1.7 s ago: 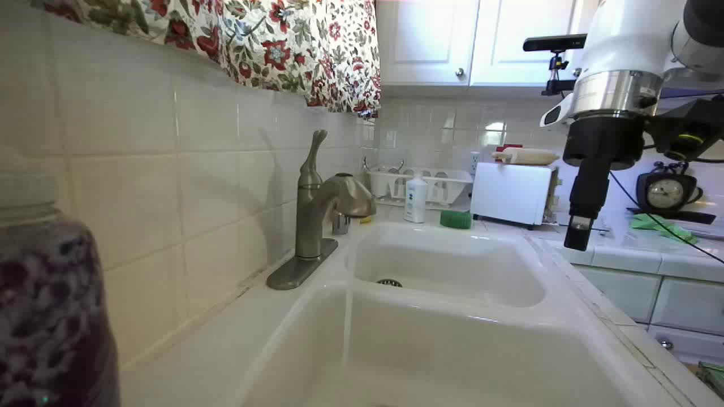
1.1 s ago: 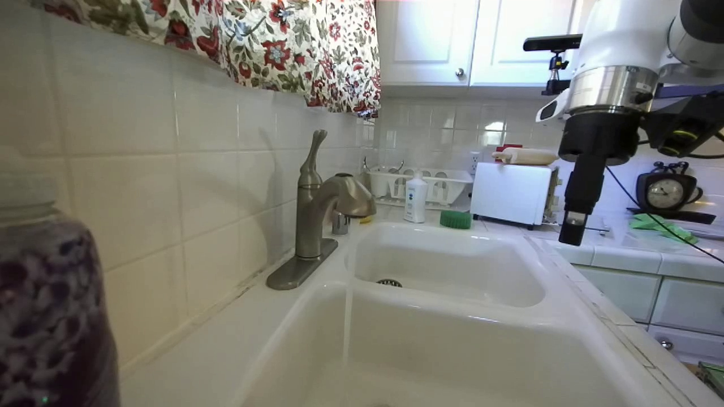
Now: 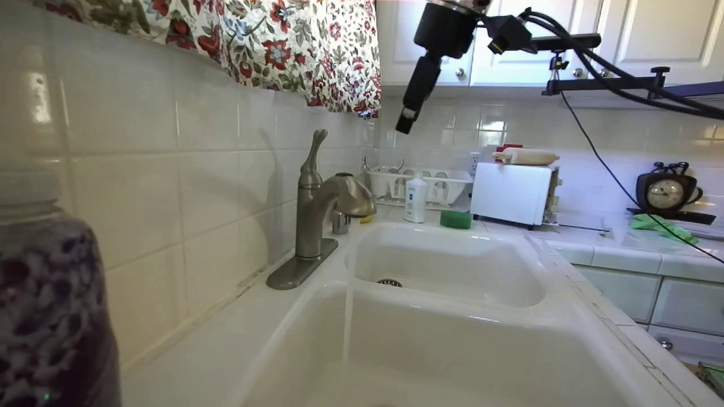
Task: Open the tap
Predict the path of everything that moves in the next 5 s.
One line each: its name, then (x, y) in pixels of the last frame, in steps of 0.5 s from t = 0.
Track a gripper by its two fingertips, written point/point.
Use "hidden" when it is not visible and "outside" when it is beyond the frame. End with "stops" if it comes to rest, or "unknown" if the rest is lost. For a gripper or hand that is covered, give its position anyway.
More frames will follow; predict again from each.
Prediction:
gripper: (410, 120)/(402, 132) (352, 97)/(341, 112) (324, 112)/(319, 120) (312, 124)/(312, 124) (306, 127)/(305, 127) (308, 132)/(308, 132) (310, 133)/(310, 133) (317, 134)/(316, 134) (327, 136)/(327, 136) (313, 119)/(313, 119) (321, 125)/(321, 125)

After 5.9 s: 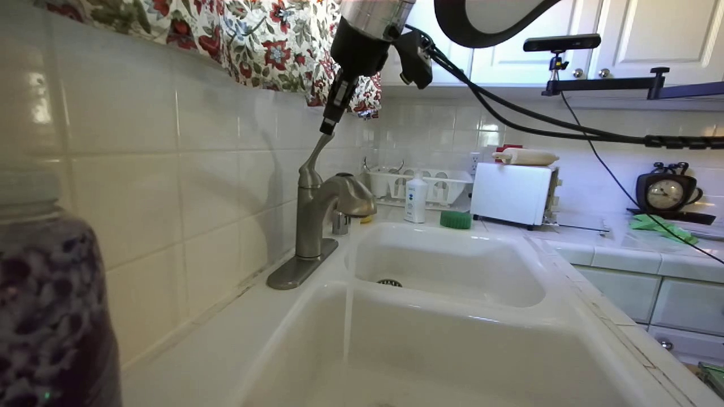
gripper: (326, 131)/(326, 131) (320, 135)/(320, 135) (319, 137)/(319, 137) (317, 137)/(317, 137) (314, 133)/(313, 134) (315, 135)/(315, 135) (321, 137)/(321, 137) (340, 144)/(340, 144) (356, 143)/(356, 143) (361, 130)/(361, 130) (352, 138)/(351, 138)

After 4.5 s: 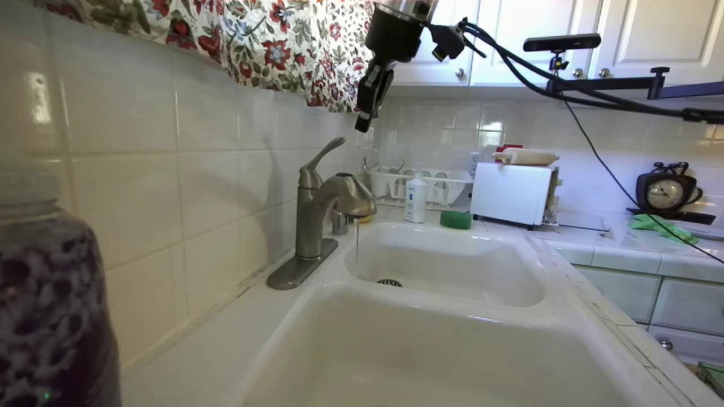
gripper: (361, 130)/(361, 130) (353, 137)/(353, 137) (341, 148)/(341, 148) (334, 147)/(334, 147) (337, 146)/(337, 146) (339, 139)/(338, 140) (345, 142)/(345, 143) (356, 146)/(356, 146) (350, 147)/(350, 147) (342, 147)/(342, 147) (334, 143)/(334, 143)

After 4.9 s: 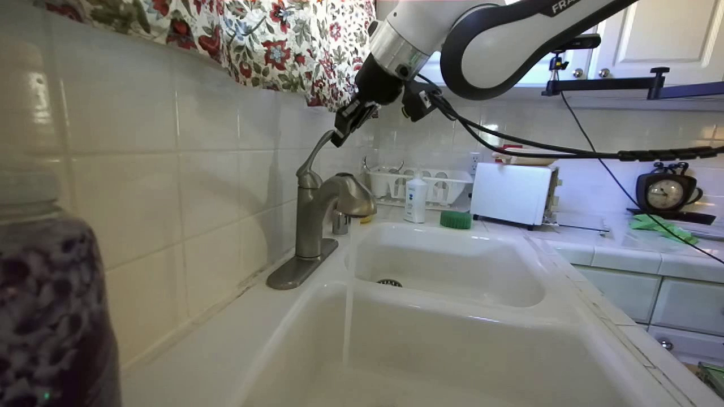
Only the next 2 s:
gripper: (336, 144)/(335, 144) (336, 145)/(336, 146) (369, 131)/(361, 133) (429, 88)/(414, 74) (450, 76)/(435, 56)

